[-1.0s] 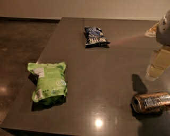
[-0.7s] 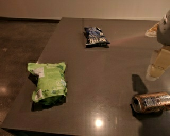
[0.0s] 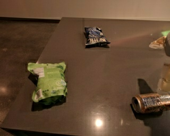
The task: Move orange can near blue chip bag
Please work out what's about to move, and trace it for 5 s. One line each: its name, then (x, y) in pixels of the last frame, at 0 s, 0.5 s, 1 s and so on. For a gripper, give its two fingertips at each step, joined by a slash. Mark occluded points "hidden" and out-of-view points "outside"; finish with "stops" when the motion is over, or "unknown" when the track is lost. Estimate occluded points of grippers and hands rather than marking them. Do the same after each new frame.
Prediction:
orange can: (153, 103) (153, 103) (153, 103) (153, 103) (153, 103) (152, 100) (150, 94) (145, 88) (135, 80) (122, 71) (122, 68)
robot gripper: (150, 46)/(161, 93) (146, 57)/(164, 106) (141, 64)/(163, 113) (136, 70)/(159, 118) (130, 75)/(155, 123) (131, 81)/(149, 115) (133, 83)/(144, 106) (129, 78)/(139, 99) (120, 71)/(129, 90) (109, 63)/(115, 79) (110, 60)/(115, 76)

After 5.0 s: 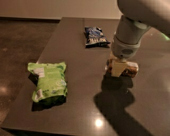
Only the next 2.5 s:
orange can: (122, 68) (122, 61) (121, 53) (117, 49) (114, 47) (115, 48)
robot gripper: (110, 60)/(115, 76) (110, 53)/(114, 67) (111, 46)/(114, 59) (108, 43)/(110, 55) (107, 42)/(108, 53) (107, 43)/(108, 53)

